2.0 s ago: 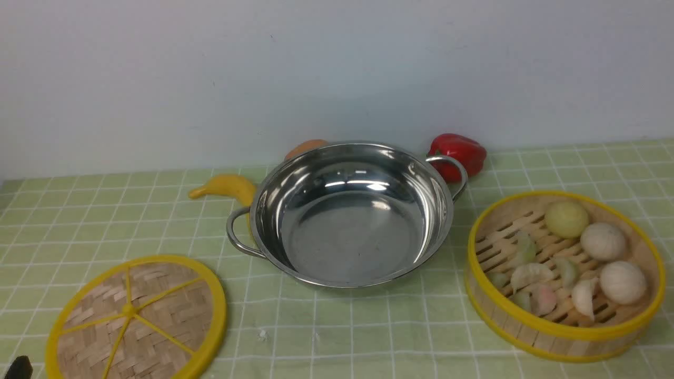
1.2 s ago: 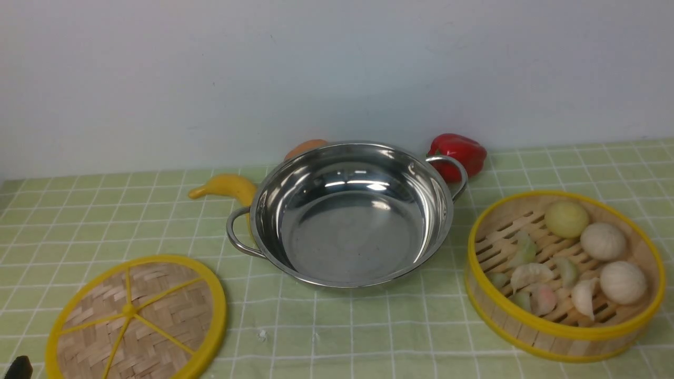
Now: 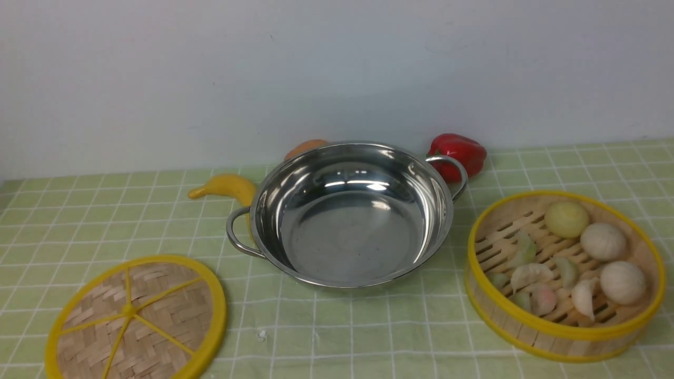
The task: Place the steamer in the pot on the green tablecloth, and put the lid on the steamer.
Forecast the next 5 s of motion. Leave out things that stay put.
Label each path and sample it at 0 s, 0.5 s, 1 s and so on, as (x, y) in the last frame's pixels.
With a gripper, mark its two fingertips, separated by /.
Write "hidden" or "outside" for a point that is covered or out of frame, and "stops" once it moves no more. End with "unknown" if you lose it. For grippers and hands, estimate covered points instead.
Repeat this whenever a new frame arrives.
bamboo steamer with buns and dumplings: (566, 275) (566, 275) (566, 275) (566, 275) (540, 234) (514, 193) (488, 152) (429, 177) (371, 202) (348, 213) (348, 213)
robot's left gripper: outside outside outside outside outside outside outside outside outside (66, 357)/(94, 356) (100, 294)/(128, 293)
robot's right gripper: outside outside outside outside (646, 266)/(667, 267) outside (571, 140)/(577, 140) (429, 168)/(434, 168) (419, 192)/(424, 192) (400, 182)/(422, 180) (419, 86)/(458, 78)

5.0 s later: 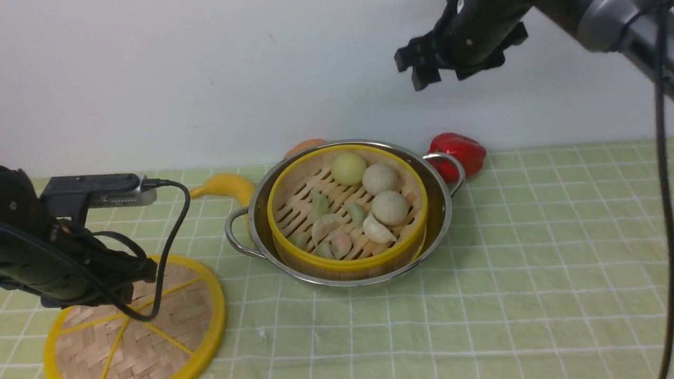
woven lid with yellow rim: (136, 324) (137, 324) (141, 324) (131, 311) (139, 238) (333, 173) (345, 207) (347, 204) stops
robot's left gripper: (100, 294)/(128, 293) (125, 302)/(150, 302) (133, 305)/(146, 305) (132, 307)/(144, 307) (101, 171)/(114, 172) (337, 140)/(347, 146) (342, 174)/(351, 180) (344, 171)/(353, 177) stops
robot's right gripper: (419, 86)/(458, 78) outside outside outside outside outside outside stops

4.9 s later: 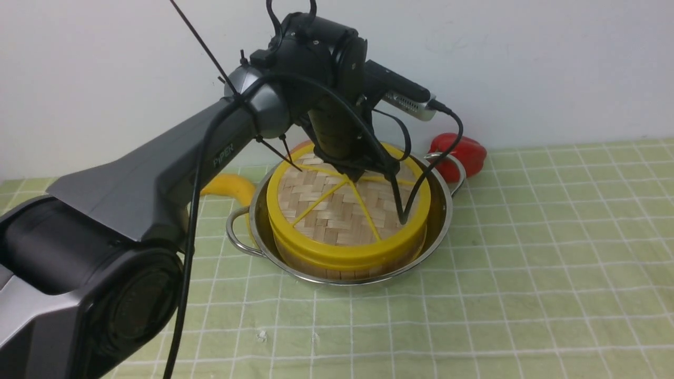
robot's left gripper: (348, 168)/(357, 174) (346, 171)/(355, 177) (336, 165)/(359, 178) (287, 58)/(331, 77) (242, 260)/(242, 260) (191, 342)/(192, 343) (169, 332)/(173, 334) outside outside/(12, 369) stops

